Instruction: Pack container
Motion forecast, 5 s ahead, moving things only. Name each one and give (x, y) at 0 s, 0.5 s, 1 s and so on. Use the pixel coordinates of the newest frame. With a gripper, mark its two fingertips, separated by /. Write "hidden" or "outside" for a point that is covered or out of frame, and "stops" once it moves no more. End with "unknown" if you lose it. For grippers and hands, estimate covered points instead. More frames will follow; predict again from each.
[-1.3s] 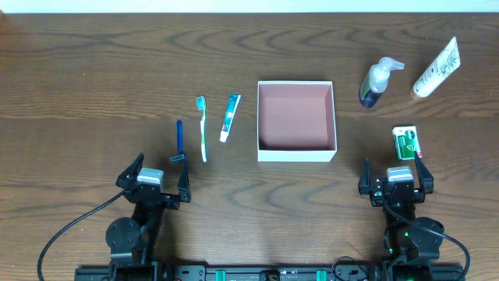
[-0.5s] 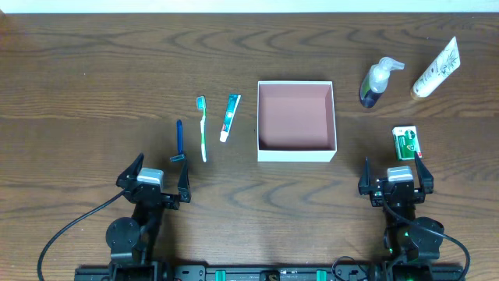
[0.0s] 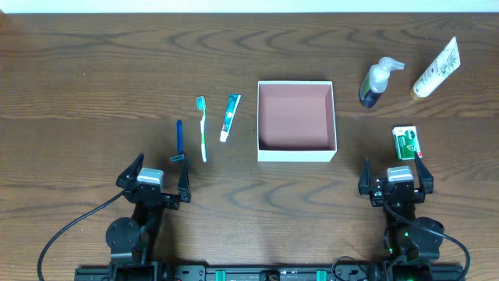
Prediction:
robot's right gripper: (367, 159)/(413, 154) (367, 159)/(413, 154) (367, 159)/(413, 154) (367, 159)/(413, 154) (367, 159)/(413, 154) (367, 159)/(413, 154) (362, 156)/(396, 157) (362, 157)/(399, 147) (390, 129)/(440, 131) (396, 74)/(449, 75) (467, 54)/outside

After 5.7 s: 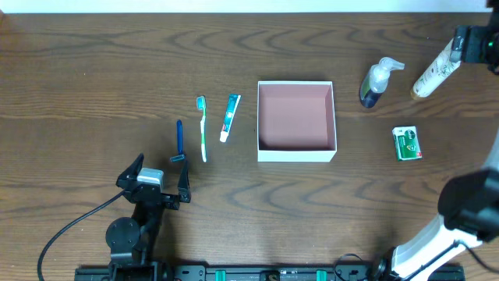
white lotion tube: (437, 69) (438, 68) (445, 58) (456, 40) (413, 32) (326, 55) (288, 76) (264, 90) stops
robot's right gripper: (454, 46)/(497, 48) (433, 63)/(457, 63) (443, 63)/(447, 63) (469, 32)/(474, 32) (417, 32)/(422, 31) (323, 54)/(329, 51) (288, 66)/(294, 63) (273, 66)/(280, 63) (280, 67)/(290, 63) (293, 69)/(305, 64) (252, 68)/(277, 53)

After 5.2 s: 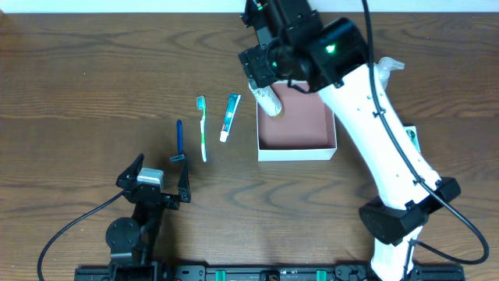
white lotion tube: (264, 91) hidden hidden hidden (266, 89) (268, 89) (270, 92) (272, 94) (278, 91) (274, 89) (271, 86)
robot's right gripper: (245, 67)/(273, 54) (234, 78)/(264, 70) (239, 79)/(269, 73) (243, 82)/(266, 77) (264, 74)/(272, 72) (268, 73)/(268, 73) (265, 76)/(265, 76) (273, 74)/(273, 74) (278, 71)/(278, 71) (274, 68)/(274, 68) (272, 66)/(274, 66)

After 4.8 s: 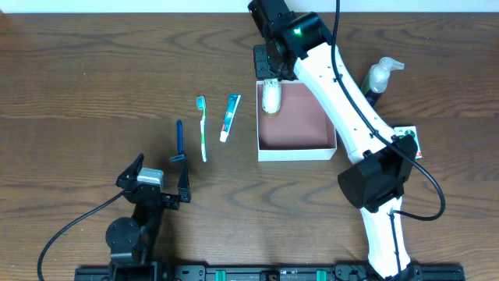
robot's right gripper: (273, 66)/(273, 66) (271, 66)/(275, 66) (266, 65)/(281, 63) (342, 31)/(390, 32) (380, 40)/(421, 61) (383, 37)/(402, 74) (375, 48)/(391, 82) (378, 57)/(390, 87) (382, 60)/(390, 83) (384, 65)/(388, 77) (385, 70)/(388, 78)

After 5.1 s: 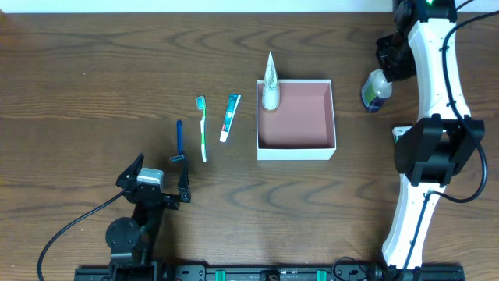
pump bottle of blue soap: (379, 87) (385, 70) (363, 57) (320, 77) (315, 80) (311, 82) (308, 83) (309, 84) (306, 86) (301, 88) (299, 91)
robot's right gripper: (386, 71)/(390, 78) (397, 56)/(403, 63) (360, 42)/(369, 48) (325, 57)/(333, 61) (315, 58)/(324, 62) (312, 57)/(321, 61) (311, 58)/(321, 62) (307, 59)/(317, 62) (304, 65)/(314, 68) (296, 64)/(307, 67) (292, 63)/(312, 67)

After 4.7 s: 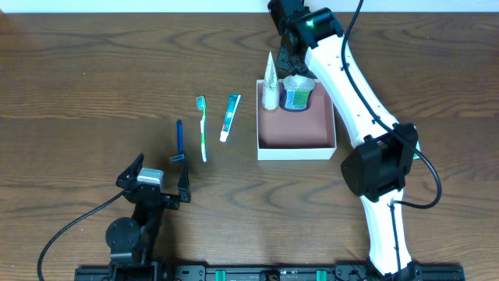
robot's right gripper: (295, 64)/(308, 67) (290, 60)/(319, 67) (346, 27)/(392, 42) (406, 69)/(461, 75) (410, 108)/(459, 106) (394, 135)/(435, 128) (397, 134)/(436, 129) (393, 136)/(430, 132) (393, 141)/(430, 139) (389, 148)/(423, 146) (390, 146)/(422, 144)

